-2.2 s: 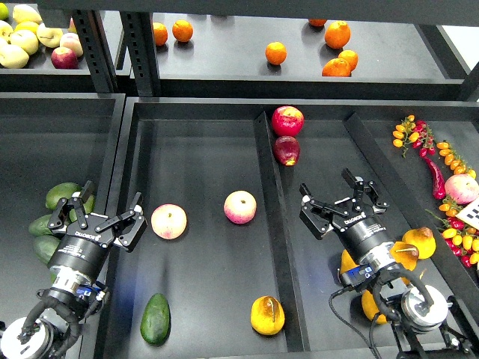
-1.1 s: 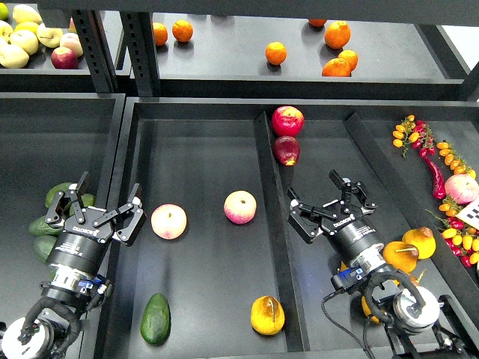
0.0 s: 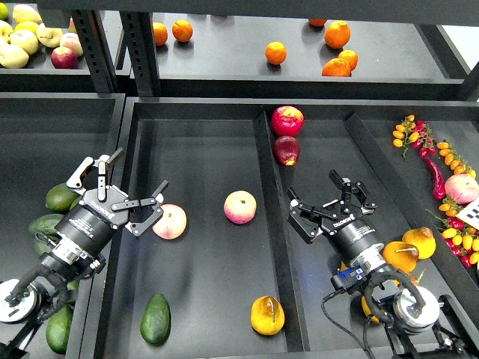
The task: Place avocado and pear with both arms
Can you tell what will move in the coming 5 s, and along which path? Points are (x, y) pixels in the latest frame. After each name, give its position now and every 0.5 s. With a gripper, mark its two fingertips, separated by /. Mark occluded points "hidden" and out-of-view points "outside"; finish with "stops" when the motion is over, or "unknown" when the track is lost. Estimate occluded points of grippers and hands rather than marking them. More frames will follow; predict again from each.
left gripper: (121, 150)/(166, 182) (171, 159)/(191, 213) (191, 190)/(187, 242) (190, 226)/(171, 270) (185, 250)/(146, 275) (171, 272)/(123, 288) (168, 288)/(117, 299) (176, 293)/(129, 304) (171, 301)/(126, 312) (172, 311)/(127, 321) (174, 318)/(132, 325)
right gripper: (290, 188)/(332, 171) (289, 190)/(331, 173) (293, 187)/(335, 170) (299, 186)/(342, 169) (316, 182)/(358, 168) (331, 179)/(375, 167) (339, 177)/(385, 167) stops

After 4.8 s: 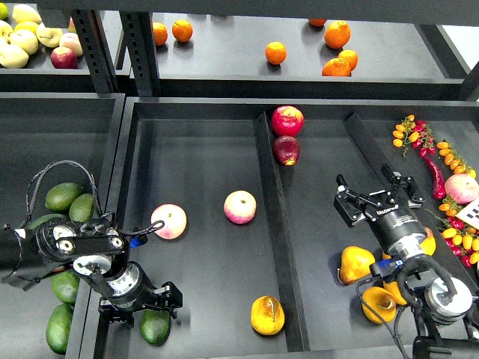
dark green avocado: (156, 319) (156, 319) (155, 320) (167, 267) (147, 205) (68, 204) (25, 248) (14, 282) (9, 299) (10, 302) (13, 303)
left gripper: (175, 316)/(130, 325) (172, 322)/(136, 325) (169, 318)/(139, 322) (181, 261)/(152, 269) (160, 198)/(133, 208) (78, 195)/(52, 210) (36, 236)/(11, 256) (23, 269)/(3, 289) (19, 286)/(0, 306) (20, 290)/(0, 310) (29, 265)/(7, 293)
right gripper: (339, 176)/(385, 165) (343, 174)/(388, 163) (344, 173)/(390, 162) (344, 172)/(389, 162) (341, 169)/(386, 158) (335, 168)/(380, 156) (331, 170)/(376, 157) (330, 170)/(375, 157) stops

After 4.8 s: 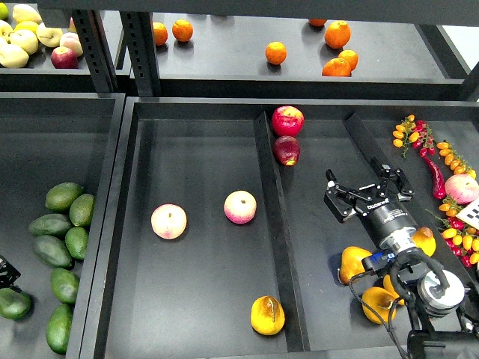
left gripper: (21, 290)/(0, 314) (43, 217)/(20, 253) (84, 170)/(71, 213) (121, 137)/(130, 180) (118, 121)/(153, 157) (106, 131)/(152, 162) (106, 138)/(151, 169) (107, 144)/(153, 176) (110, 150)/(155, 181) (112, 151)/(157, 182) (114, 151)/(158, 183)
right gripper: (329, 171)/(373, 158) (327, 171)/(371, 158) (327, 172)/(371, 158) (324, 175)/(368, 161) (319, 208)/(354, 180) (315, 237)/(338, 195) (314, 242)/(333, 197) (294, 281)/(302, 233) (279, 306)/(281, 258) (275, 314)/(274, 266) (271, 323)/(267, 277)

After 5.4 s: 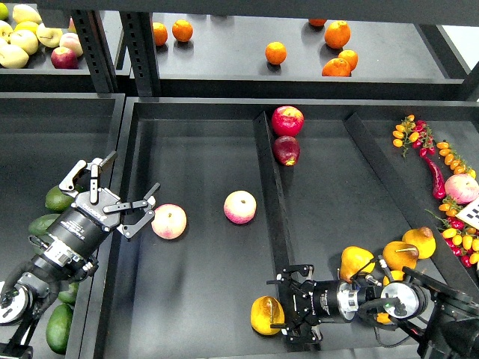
yellow pear: (267, 315) (265, 310) (261, 307) (254, 306) (249, 304) stops
right gripper: (270, 326)/(266, 283) (268, 320)/(265, 285) (264, 315)/(263, 289) (264, 316)/(263, 289) (259, 319)/(259, 281) (249, 322)/(249, 277) (244, 324)/(244, 288) (241, 315)/(242, 290) (241, 298)/(243, 279) (244, 304)/(246, 276) (248, 328)/(250, 287)

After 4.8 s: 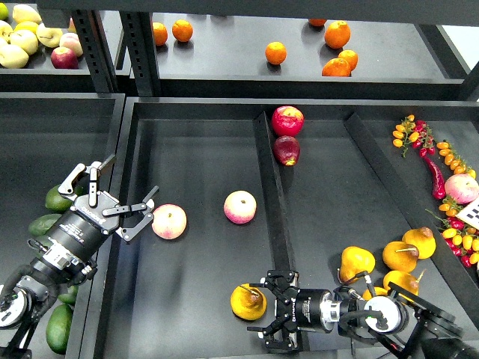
yellow pear: (249, 302) (247, 303) (244, 303) (240, 296) (253, 245) (296, 224) (312, 251) (335, 306) (344, 309) stops
right gripper: (247, 328)/(249, 285) (248, 326)/(250, 291) (245, 317)/(247, 294) (243, 309)/(245, 288) (255, 259)/(260, 239) (298, 237)/(304, 218) (315, 265)/(320, 245) (338, 321)/(342, 300) (347, 325)/(351, 300) (344, 304)/(356, 263) (328, 209)/(356, 174)

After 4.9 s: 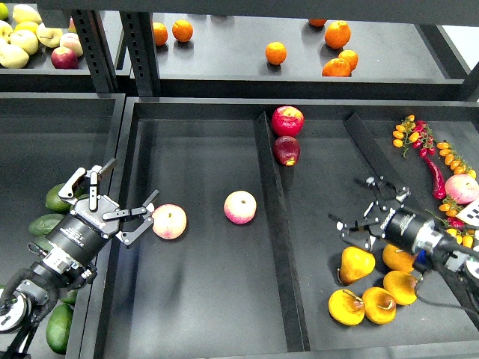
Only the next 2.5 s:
left gripper: (115, 159)/(158, 191) (115, 162)/(157, 194) (114, 166)/(157, 196) (104, 165)/(148, 190) (103, 151)/(150, 174) (104, 130)/(154, 156)
right gripper: (329, 216)/(355, 179) (327, 184)/(359, 154) (325, 151)/(364, 128) (324, 212)/(370, 195) (293, 216)/(336, 195) (304, 177)/(349, 160)

